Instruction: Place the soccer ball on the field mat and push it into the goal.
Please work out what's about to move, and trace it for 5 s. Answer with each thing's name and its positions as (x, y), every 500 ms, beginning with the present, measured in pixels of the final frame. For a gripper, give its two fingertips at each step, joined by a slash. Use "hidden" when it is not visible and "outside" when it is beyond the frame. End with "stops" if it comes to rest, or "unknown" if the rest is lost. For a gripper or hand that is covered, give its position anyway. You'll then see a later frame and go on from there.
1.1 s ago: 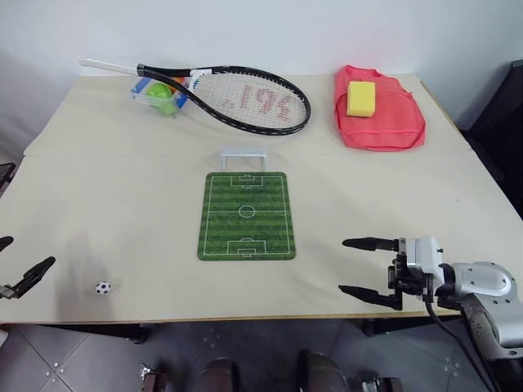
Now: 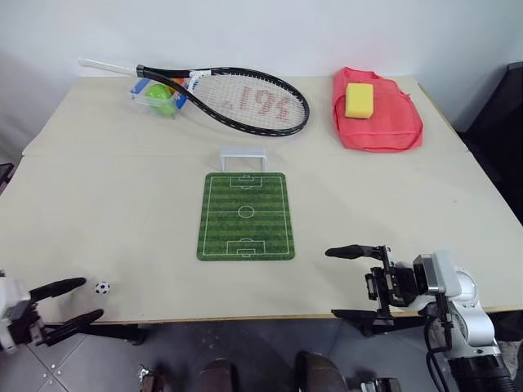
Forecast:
small soccer ball: (103, 287) (103, 287) (172, 262) (242, 237) (249, 245) (252, 241) (252, 241) (252, 241) (250, 225) (246, 199) (242, 174)
left gripper: (86, 280)/(104, 311) (110, 276)/(122, 294) (181, 254)/(186, 267) (250, 231)/(253, 245) (256, 239)/(258, 255) (261, 228)/(264, 258) (240, 249)/(242, 268) (218, 269)/(219, 277) (233, 251)/(236, 256) (245, 211)/(248, 215) (243, 190)/(246, 194)
right gripper: (325, 253)/(331, 311) (333, 258)/(337, 315) (354, 254)/(355, 307) (372, 248)/(370, 299) (367, 245)/(361, 299) (359, 246)/(352, 298) (366, 234)/(356, 281) (374, 223)/(359, 265) (380, 220)/(361, 259) (387, 210)/(360, 243) (394, 200)/(360, 228)

